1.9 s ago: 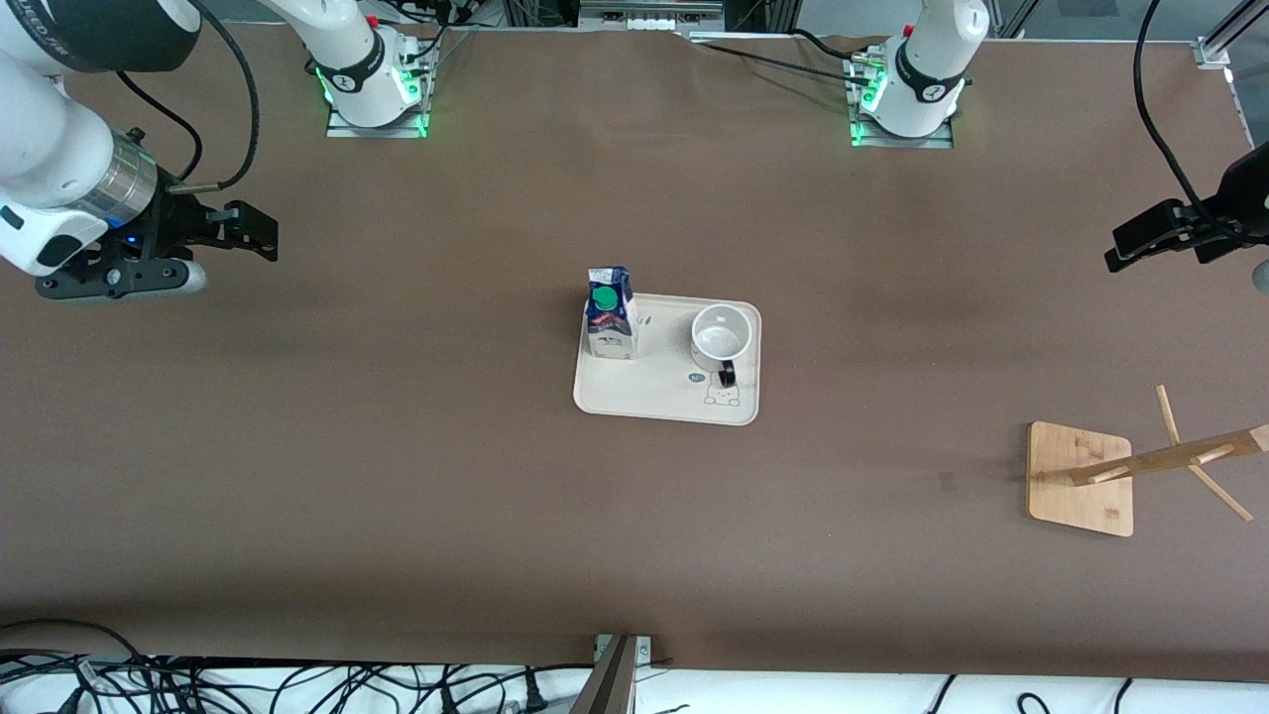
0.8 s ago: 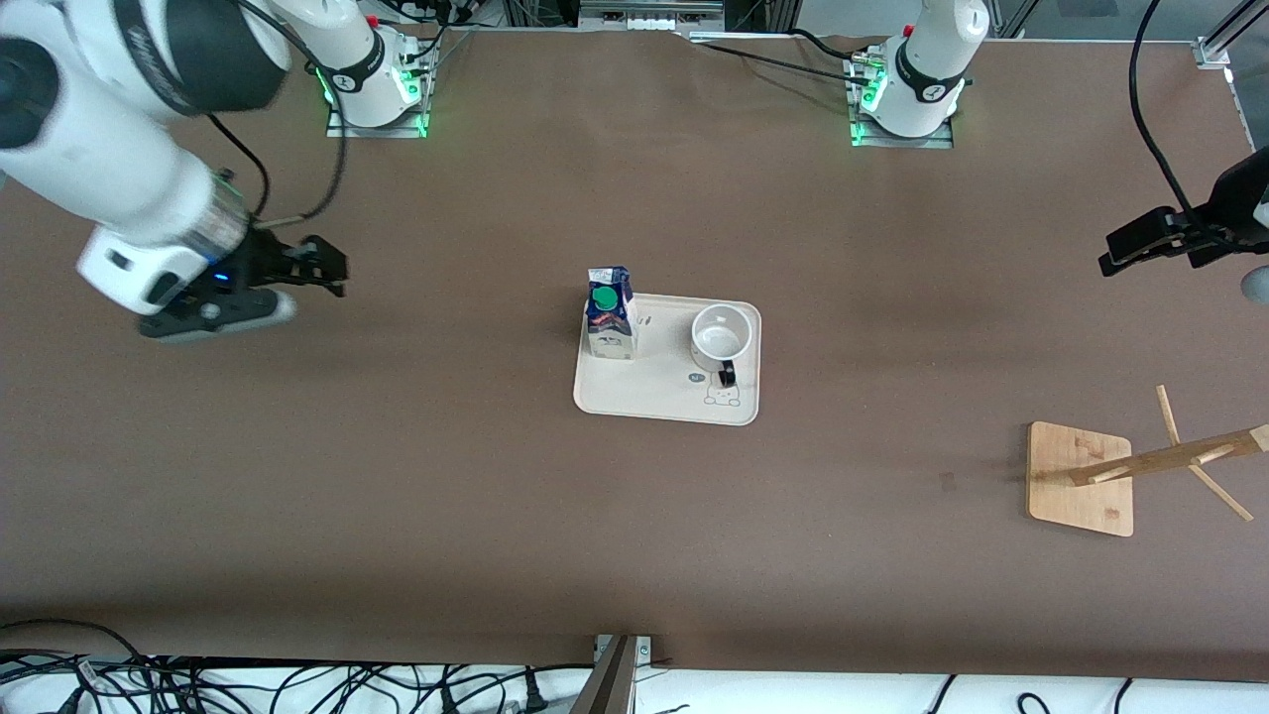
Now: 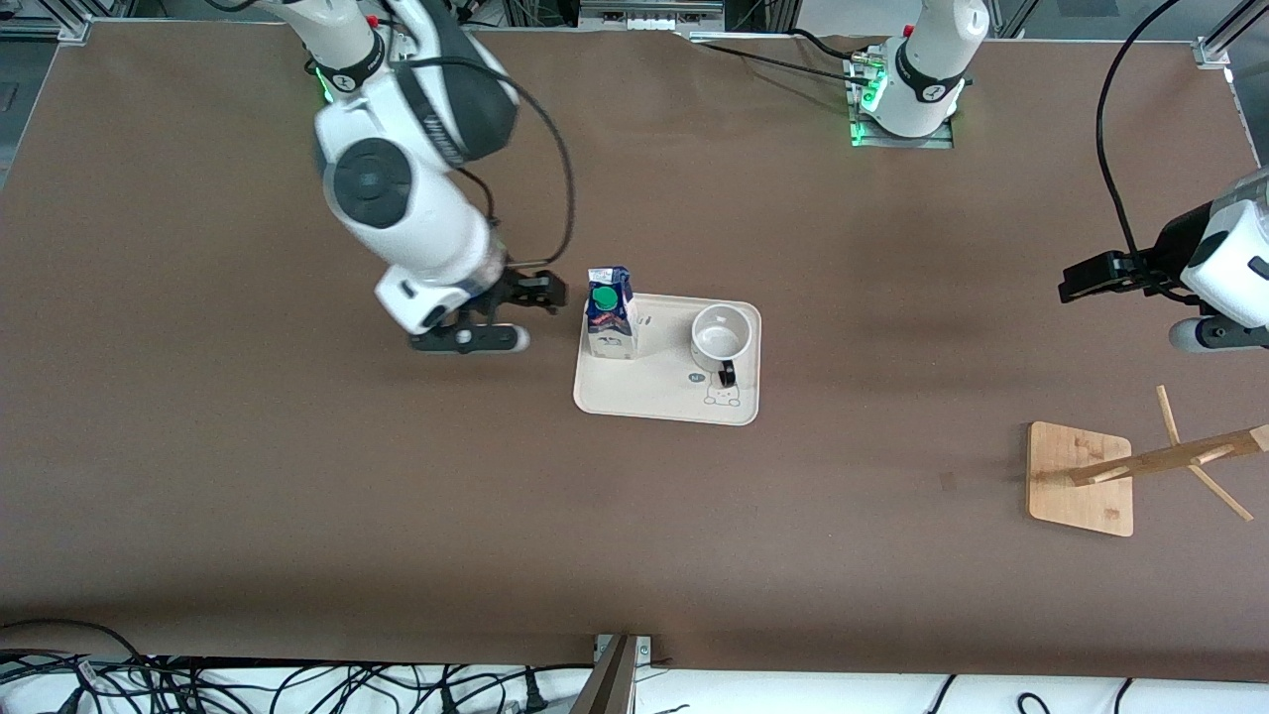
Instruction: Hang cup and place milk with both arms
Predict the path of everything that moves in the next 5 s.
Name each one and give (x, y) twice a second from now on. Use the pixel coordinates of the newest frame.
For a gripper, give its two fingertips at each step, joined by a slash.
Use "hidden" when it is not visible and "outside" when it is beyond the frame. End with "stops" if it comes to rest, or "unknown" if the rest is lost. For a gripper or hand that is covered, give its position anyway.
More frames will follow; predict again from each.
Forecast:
blue and white milk carton: (611, 313) (611, 313) (611, 313) (608, 313) (574, 322) (473, 354) (385, 369) (368, 367) (362, 366) stops
robot's left gripper: (1064, 294)/(1141, 288) (1064, 286)/(1140, 280) (1064, 287)/(1140, 280) (1063, 288)/(1138, 281) (1022, 298)/(1096, 296) (959, 338)/(1029, 339) (861, 357)/(927, 362) (754, 372)/(814, 375) (703, 370)/(761, 369) (654, 338)/(710, 338) (665, 334)/(719, 334)
robot's right gripper: (487, 308)/(550, 308) (557, 292)/(617, 296) (587, 280)/(645, 285) (585, 284)/(634, 288) (591, 294)/(608, 295) (455, 331)/(473, 330) (363, 348)/(381, 345) (343, 346)/(366, 342) (320, 349)/(375, 341) (307, 361)/(366, 352) (243, 334)/(309, 324)

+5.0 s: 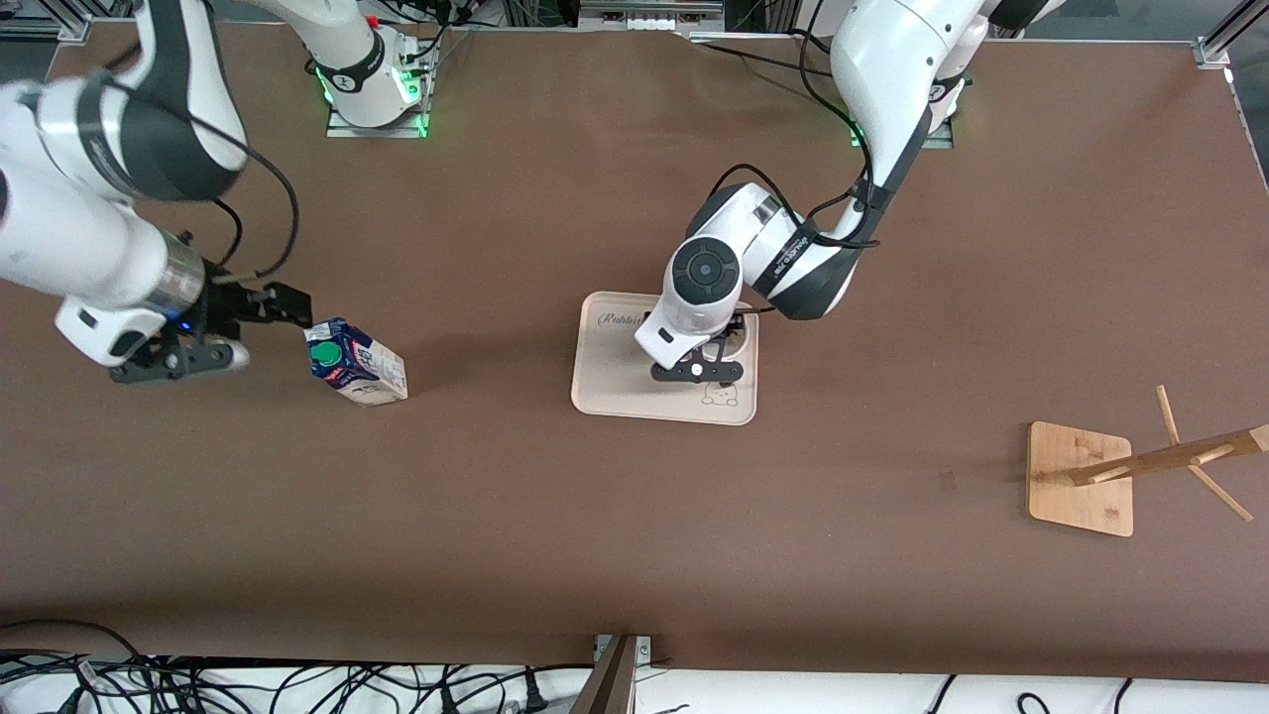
white smiley mug with black handle: (722, 337) (722, 337) (722, 337) (729, 344) (762, 351) (866, 377) (1014, 428) (1096, 448) (1113, 439) (1131, 430) (1150, 425)
robot's left gripper: (665, 334)/(719, 334) (666, 337)/(719, 337) (671, 339)/(711, 339) (694, 344)/(697, 344) (715, 351)/(718, 351) (856, 377)/(860, 378) (1004, 385)/(1009, 386) (1059, 438)/(1063, 438) (1067, 429)/(1071, 429) (1097, 421)/(1100, 421) (1121, 419)/(1124, 419)
robot's right gripper: (239, 330)/(306, 320) (188, 268)/(262, 255) (175, 268)/(251, 256) (161, 268)/(237, 257) (158, 265)/(234, 253) (139, 268)/(218, 257) stops

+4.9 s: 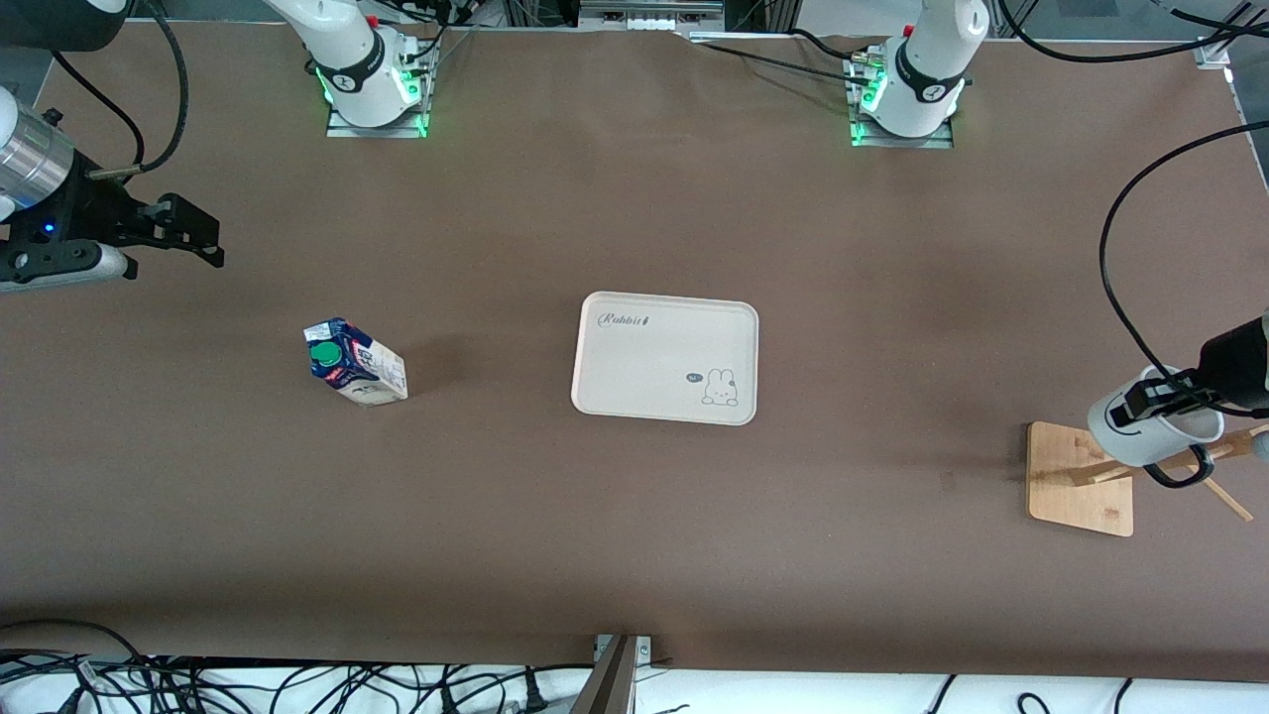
white smiley mug with black handle: (1148, 426) (1157, 421) (1174, 415) (1196, 489) (1168, 472) (1168, 472) (1162, 457) stops
robot's left gripper: (1116, 420)/(1119, 419) (1124, 417)/(1127, 416) (1141, 410)/(1144, 410) (1130, 392)/(1170, 392) (1115, 343)/(1180, 350) (1096, 330)/(1170, 341) (1128, 277)/(1209, 289) (1117, 272)/(1202, 287) (1139, 257)/(1224, 269) (1116, 232)/(1196, 245) (1118, 237)/(1199, 247)

